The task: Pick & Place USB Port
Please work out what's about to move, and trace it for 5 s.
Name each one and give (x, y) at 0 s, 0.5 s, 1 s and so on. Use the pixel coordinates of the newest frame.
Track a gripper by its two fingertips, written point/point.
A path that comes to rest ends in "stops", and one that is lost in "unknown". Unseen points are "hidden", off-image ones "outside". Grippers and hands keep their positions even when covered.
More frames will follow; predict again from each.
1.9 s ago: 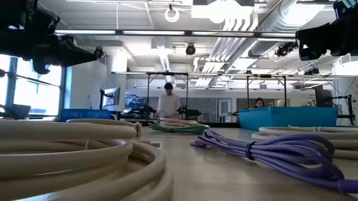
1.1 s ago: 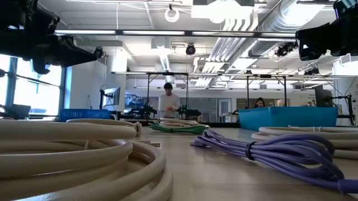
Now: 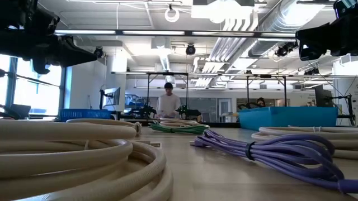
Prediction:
robot's left gripper: (96, 58)/(96, 58) (96, 58)/(96, 58) (96, 58)/(96, 58) (96, 56)/(96, 56) (96, 47)/(96, 47) (95, 52)/(95, 52) (96, 51)/(92, 53) (96, 55)/(91, 53) (95, 55)/(88, 52) (96, 56)/(89, 54) (96, 57)/(89, 55)
robot's right gripper: (298, 34)/(298, 34) (298, 34)/(298, 34) (298, 34)/(298, 34) (303, 13)/(302, 13) (288, 19)/(287, 20) outside outside outside (229, 39)/(230, 45) (244, 33)/(239, 43) (270, 59)/(266, 65)

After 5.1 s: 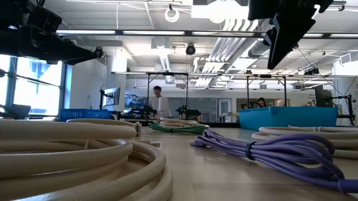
red bundled cable: hidden hidden hidden hidden hidden hidden (295, 123) (238, 58) (186, 17) (182, 6) (185, 3)
robot's left gripper: (95, 56)/(88, 53) (95, 57)/(88, 54) (95, 56)/(88, 54) (95, 57)/(87, 55) (94, 57)/(85, 54) (94, 57)/(85, 54) (94, 58)/(86, 55) (95, 41)/(86, 33) (90, 6)/outside outside outside
robot's right gripper: (273, 65)/(269, 70) (278, 92)/(274, 94) (228, 98)/(228, 99) (302, 108)/(301, 107) (328, 121)/(326, 118) (350, 151)/(347, 147) (310, 128)/(309, 127) (236, 61)/(236, 61) (181, 12)/(181, 12) outside outside

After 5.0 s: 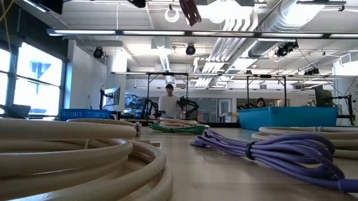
red bundled cable: (185, 3) (185, 3) (184, 4) (178, 10) (172, 21) (165, 26) (135, 41) (97, 58) (87, 76) (88, 92) (87, 99)
robot's left gripper: outside outside outside outside outside outside (135, 42)/(135, 43) (105, 58)/(105, 58) (98, 76)/(98, 77) (100, 92)/(101, 92) (91, 96)/(92, 97)
robot's right gripper: outside outside outside outside (166, 6)/(166, 8) outside/(167, 8) outside/(180, 6) outside/(180, 8) outside/(182, 10) (188, 2)/(183, 13) (192, 9)/(187, 19)

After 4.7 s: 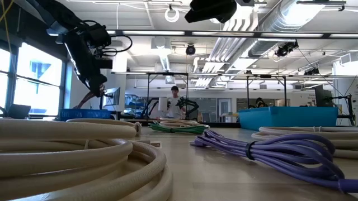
red bundled cable: (88, 98) (85, 99) (82, 100) (81, 103) (87, 112) (87, 112) (87, 112) (87, 112) (87, 112) (87, 112) hidden
white coiled cable: (103, 128) (103, 128) (103, 128) (103, 128) (103, 128) (103, 128) (103, 128) (103, 128) (104, 128) (109, 128) (121, 127)
robot's left gripper: (98, 95)/(98, 96) (90, 97)/(91, 97) (89, 97)/(90, 98) (88, 99)/(89, 100) (89, 95)/(91, 101) (97, 103)/(94, 105) (97, 105)/(92, 102) (96, 103)/(91, 104) (88, 120)/(78, 122) (96, 119)/(87, 122) (102, 133)/(94, 136)
robot's right gripper: (191, 7)/(186, 17) (192, 8)/(187, 19) (192, 8)/(187, 18) (192, 8)/(187, 18) (194, 9)/(189, 19) (196, 11)/(191, 22) (195, 11)/(190, 22) (197, 14)/(192, 24) stops

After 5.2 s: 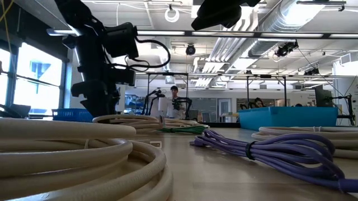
white coiled cable: (126, 126) (109, 126) (101, 113) (104, 67) (108, 20) (121, 14) (137, 17) (150, 19) (153, 22) (152, 26) (151, 31)
robot's left gripper: (103, 136)/(97, 139) (100, 135)/(100, 135) (109, 97)/(108, 98) (121, 44)/(120, 44) (126, 1)/(125, 1) outside (142, 12)/(142, 12) (162, 17)/(162, 16) (158, 23)/(158, 23) (161, 32)/(161, 32) (162, 34)/(162, 34)
robot's right gripper: (197, 15)/(193, 25) (197, 15)/(193, 25) (199, 18)/(194, 28) (203, 23)/(196, 31) outside outside outside outside outside outside outside

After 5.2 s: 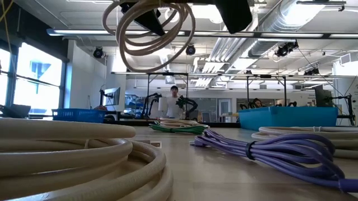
white coiled cable: (151, 34) (160, 32) (169, 30) (177, 30) (176, 32) (183, 40) (200, 25) (223, 21) (252, 45) (257, 58) (261, 71)
robot's left gripper: (162, 34)/(162, 34) (162, 34)/(162, 34) (170, 15)/(169, 15) outside outside outside outside (132, 9)/(118, 6) (129, 11)/(114, 8) (133, 12)/(119, 10) (133, 12)/(119, 10)
robot's right gripper: (163, 1)/outside (163, 14)/(163, 8) (170, 18)/(170, 14) (192, 23)/(193, 19) (191, 18)/(191, 14) (195, 28)/(195, 24) outside outside (267, 33)/(268, 35) (275, 46)/(276, 48) (278, 65)/(279, 67)

